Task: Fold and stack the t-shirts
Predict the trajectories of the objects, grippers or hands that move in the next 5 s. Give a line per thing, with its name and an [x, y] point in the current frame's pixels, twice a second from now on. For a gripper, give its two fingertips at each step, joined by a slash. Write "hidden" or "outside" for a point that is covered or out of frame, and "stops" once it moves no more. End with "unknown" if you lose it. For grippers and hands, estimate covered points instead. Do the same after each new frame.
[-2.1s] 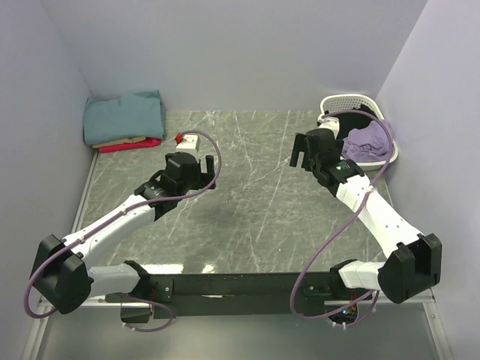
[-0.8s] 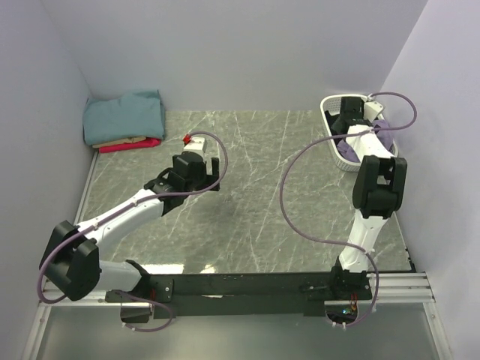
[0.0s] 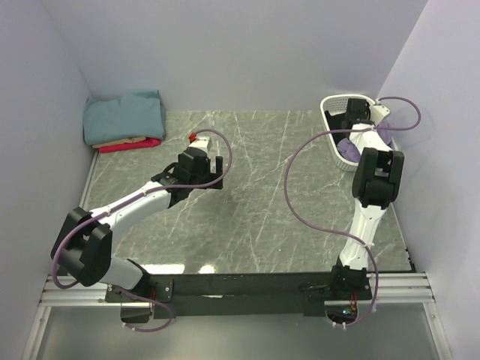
purple t-shirt: [365, 142] [353, 134] [327, 119] [296, 154] [222, 208] [220, 213] [220, 213] [220, 213] [220, 213] [226, 206] [238, 196]
robot's left gripper: [198, 176]/[222, 178] [200, 176]/[224, 179] [197, 170]/[222, 171] [185, 165]/[210, 162] [179, 167]/[205, 162] [168, 173]/[194, 166] [140, 179]/[163, 164] [135, 182]/[156, 165] [137, 183]/[158, 166] [138, 184]/[159, 167] [144, 179]/[164, 163]
robot's right gripper: [360, 139]/[360, 139] [328, 112]/[328, 112] [344, 80]/[344, 80] [290, 97]/[290, 97] [259, 155]/[275, 151] [261, 166]/[274, 163] [232, 220]/[243, 210] [208, 228]/[218, 212] [204, 236]/[211, 219] [207, 214]/[207, 214] [280, 133]/[281, 133]

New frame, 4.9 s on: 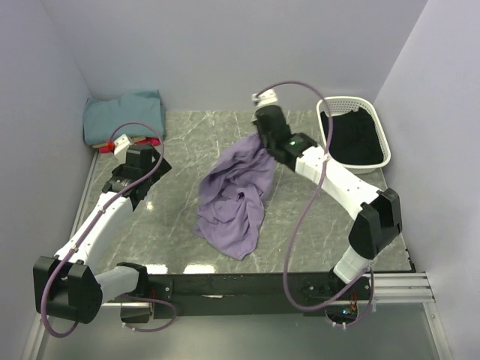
purple t-shirt: [236, 196] [252, 200] stops
robot's left gripper: [142, 180]/[163, 164] [154, 175]/[175, 161] [160, 179]/[181, 166] [160, 179]/[182, 167] [160, 179]/[182, 167] [160, 179]/[182, 167] [163, 181]/[184, 169] stops
robot's right gripper: [269, 133]/[270, 133] [304, 145]/[319, 146] [256, 141]/[272, 138] [254, 184]/[268, 176] [256, 181]/[267, 173] [265, 159]/[266, 159] [275, 132]/[278, 131] [259, 156]/[270, 150] [260, 176]/[271, 169] [261, 178]/[271, 170] [260, 169]/[269, 163]

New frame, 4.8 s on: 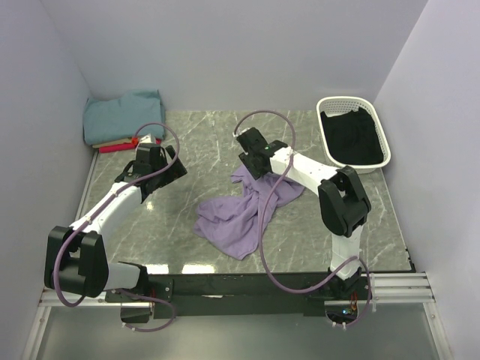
purple t-shirt: [253, 201] [253, 201] [253, 201] [253, 201] [253, 201] [253, 201] [253, 200] [255, 195] [269, 191] stops
robot's left gripper: [163, 181]/[185, 169] [163, 181]/[185, 170] [164, 182]/[185, 170] [164, 182]/[185, 170] [164, 182]/[185, 170] [164, 182]/[185, 171] [164, 182]/[185, 171] [168, 182]/[189, 171] [185, 184]/[206, 177] [213, 197]/[234, 194] [217, 190]/[217, 190]
robot's right gripper: [260, 173]/[270, 166] [262, 169]/[271, 163] [262, 168]/[272, 161] [262, 172]/[272, 166] [264, 174]/[271, 168] [267, 168]/[267, 168] [267, 151]/[267, 151] [274, 137]/[274, 137] [322, 100]/[322, 100] [320, 115]/[320, 115] [323, 116]/[323, 116]

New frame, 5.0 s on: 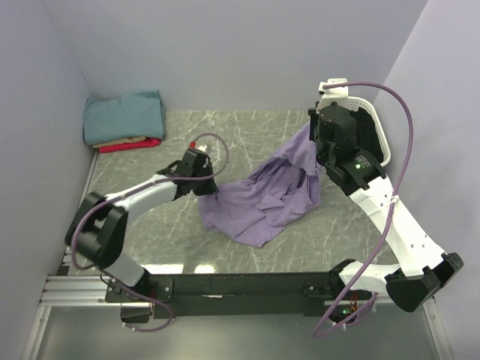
purple t-shirt: [271, 191] [247, 178] [242, 194] [238, 203] [236, 204] [236, 204] [235, 201] [238, 181] [233, 168] [234, 159] [237, 151]
robot's left gripper: [217, 190]/[217, 190] [160, 148]/[160, 148] [169, 209]/[184, 204] [178, 203]/[201, 197] [174, 206]/[198, 201] [179, 208]/[190, 206] [182, 194]/[182, 194] [146, 149]/[146, 149] [105, 131]/[105, 131] [89, 117]/[89, 117] [137, 109]/[137, 109]
robot's right gripper: [323, 116]/[323, 116] [334, 128]/[334, 128] [319, 159]/[319, 159] [314, 164]/[314, 164] [312, 163]/[312, 163] [311, 162]/[311, 162] [314, 161]/[314, 161] [338, 146]/[338, 146] [366, 129]/[366, 129] [395, 116]/[395, 116] [347, 102]/[347, 102]

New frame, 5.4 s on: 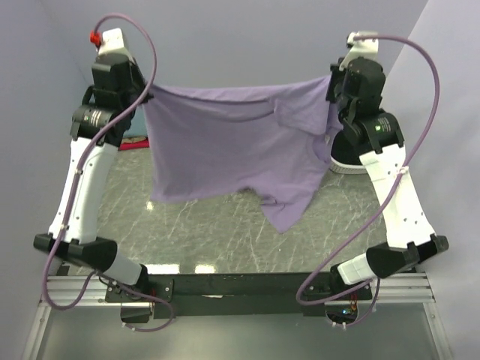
purple t-shirt: [240, 145] [237, 134] [229, 153] [225, 173] [228, 187] [239, 198] [243, 165] [245, 122] [235, 117] [229, 142] [234, 128]
robot's left gripper: [143, 84]/[143, 84] [136, 89]/[136, 89] [113, 105]/[113, 105] [69, 125]/[70, 125] [59, 135]/[62, 135] [136, 132]/[136, 132] [157, 115]/[157, 115] [163, 55]/[163, 55] [155, 55]/[155, 55] [152, 77]/[153, 77] [181, 93]/[181, 92]
robot's right gripper: [338, 78]/[338, 78] [339, 88]/[339, 88] [370, 104]/[370, 104] [398, 118]/[398, 118] [417, 122]/[417, 122] [353, 117]/[353, 117] [322, 108]/[322, 108] [316, 49]/[316, 49] [315, 68]/[315, 68] [323, 88]/[323, 88] [293, 84]/[293, 84]

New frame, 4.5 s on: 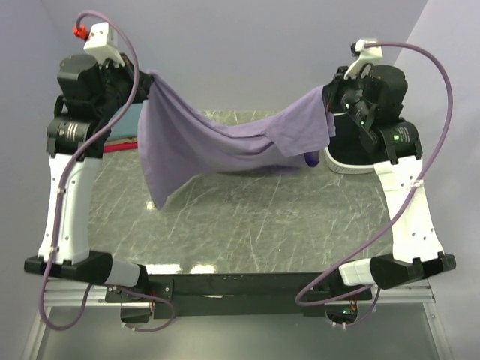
purple t-shirt: [229, 142] [234, 128] [240, 114] [239, 133] [238, 155] [239, 186] [239, 198] [239, 204] [238, 203] [237, 181] [230, 203]
robot's left gripper: [153, 77]/[153, 77] [181, 93]/[181, 93] [178, 43]/[179, 43] [172, 55]/[172, 55] [172, 129]/[172, 129] [167, 194]/[167, 194] [161, 218]/[162, 217] [168, 209]/[169, 209] [170, 207]/[170, 207] [131, 154]/[131, 154] [83, 166]/[85, 166]
robot's right gripper: [323, 88]/[323, 88] [293, 84]/[293, 84] [299, 56]/[299, 56] [295, 64]/[295, 64] [294, 138]/[294, 138] [308, 191]/[308, 191] [312, 218]/[312, 218] [303, 203]/[303, 203] [301, 199]/[301, 199] [346, 154]/[346, 154] [392, 159]/[392, 159]

